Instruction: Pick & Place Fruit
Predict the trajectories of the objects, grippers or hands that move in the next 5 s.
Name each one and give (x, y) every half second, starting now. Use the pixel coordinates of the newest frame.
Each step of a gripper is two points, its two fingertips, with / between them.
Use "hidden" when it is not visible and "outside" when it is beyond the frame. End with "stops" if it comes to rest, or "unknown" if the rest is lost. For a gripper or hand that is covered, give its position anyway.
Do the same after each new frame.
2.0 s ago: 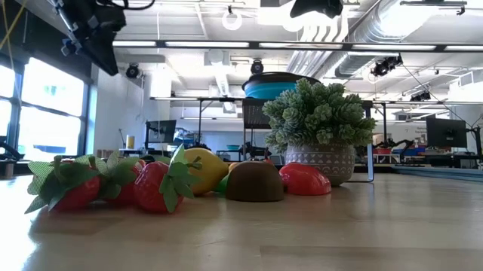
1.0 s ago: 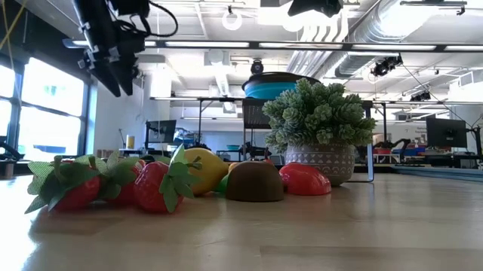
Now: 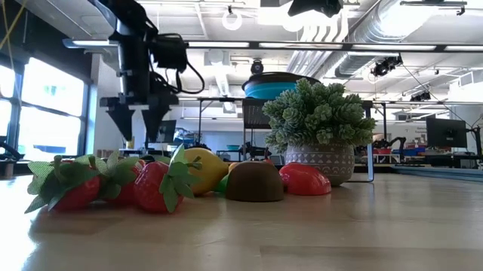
robot's left gripper: (129, 139)/(152, 141) (129, 147)/(153, 145) (122, 157)/(147, 155) (127, 162)/(153, 160) (126, 166)/(152, 165) (128, 166)/(154, 165) (128, 166)/(154, 164) (130, 166)/(148, 165) (132, 166)/(145, 165) (134, 166)/(143, 165) (136, 166)/(145, 165)

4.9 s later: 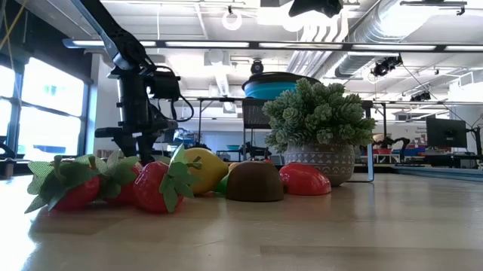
small red-orange fruit: hidden hidden (209, 73) (228, 32) hidden hidden hidden (251, 0) (251, 0) (256, 15) (269, 87)
robot's left gripper: (135, 166)/(144, 165) (161, 151)/(168, 148) (207, 90)/(211, 82) (231, 31)/(232, 22) outside outside outside outside outside (253, 2)/outside (252, 10)/outside
robot's right gripper: (291, 16)/(291, 16) (291, 16)/(291, 16) (293, 17)/(293, 17) (288, 11)/(288, 11) outside outside outside/(255, 3) outside outside outside (256, 2)/(256, 2)

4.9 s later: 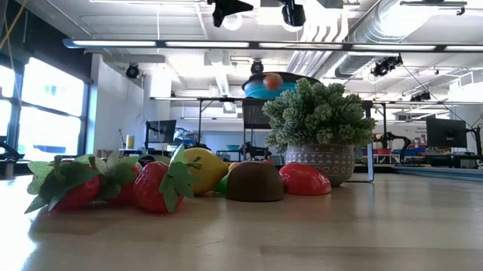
small red-orange fruit: (272, 81) (257, 112) hidden hidden hidden hidden hidden hidden hidden hidden hidden
robot's left gripper: (253, 9)/outside (246, 18)/(247, 0) (221, 39)/(224, 21) (207, 52)/(211, 37) (202, 63)/(206, 48) (196, 76)/(198, 70) (191, 86)/(192, 84) (189, 103)/(190, 101) (194, 126)/(196, 123) (195, 145)/(203, 136) (205, 162)/(213, 152)
robot's right gripper: outside (272, 1)/(272, 1) outside outside outside outside (314, 5)/(314, 5) (324, 17)/(324, 17) (322, 17)/(322, 17) (321, 17)/(321, 17) (340, 32)/(340, 32)

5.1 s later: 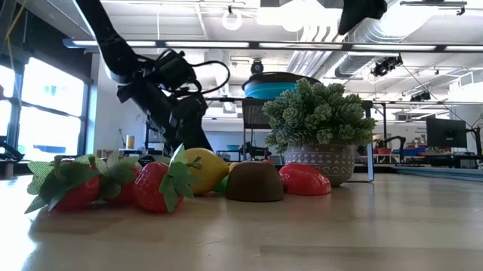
robot's left gripper: (204, 165)/(212, 156) (209, 166)/(214, 164) (213, 172)/(218, 169) (218, 175)/(223, 172) (217, 175)/(222, 173) (218, 175)/(221, 173) (221, 171)/(228, 167) (220, 171)/(227, 168) (219, 176)/(227, 173) (221, 176)/(226, 174) (227, 169)/(231, 164)
robot's right gripper: (341, 35)/(341, 35) (344, 58)/(344, 58) (336, 55)/(336, 55) (334, 55)/(334, 55) (331, 54)/(331, 54) stops

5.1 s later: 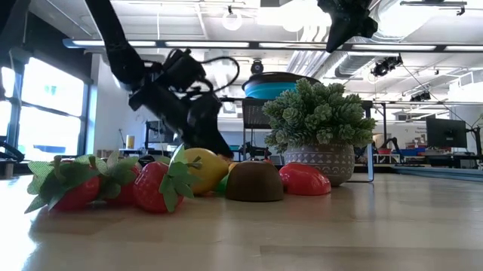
small red-orange fruit: (225, 159) (221, 98) (212, 32) (210, 17) (238, 21) (254, 47) (264, 64) (264, 66) hidden hidden hidden
robot's left gripper: (228, 161)/(232, 156) (222, 101)/(225, 94) (217, 28)/(218, 17) (217, 21)/(217, 8) (242, 27)/(245, 17) (258, 53)/(262, 44) (266, 68)/(270, 61) (266, 70)/(270, 63) (265, 72)/(273, 59) (268, 65)/(270, 60) (255, 58)/(255, 58)
robot's right gripper: (329, 52)/(329, 52) (326, 50)/(326, 50) (309, 40)/(309, 40) (295, 27)/(295, 28) (290, 21)/(290, 21) (284, 49)/(284, 49) (290, 67)/(290, 67) (293, 71)/(294, 71) (291, 69)/(297, 73) (294, 70)/(294, 70) (300, 50)/(300, 50)

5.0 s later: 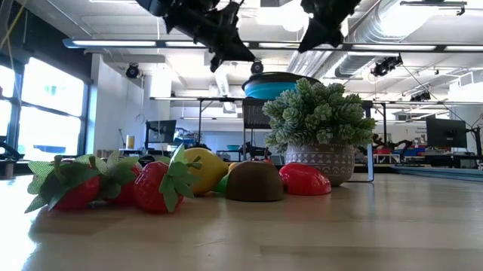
robot's left gripper: (255, 58)/(255, 58) (228, 31)/(228, 31) outside outside outside outside outside outside outside (137, 16)/(137, 16) (42, 27)/(42, 27)
robot's right gripper: (300, 50)/(300, 50) (310, 20)/(310, 20) outside outside outside outside outside outside outside outside outside

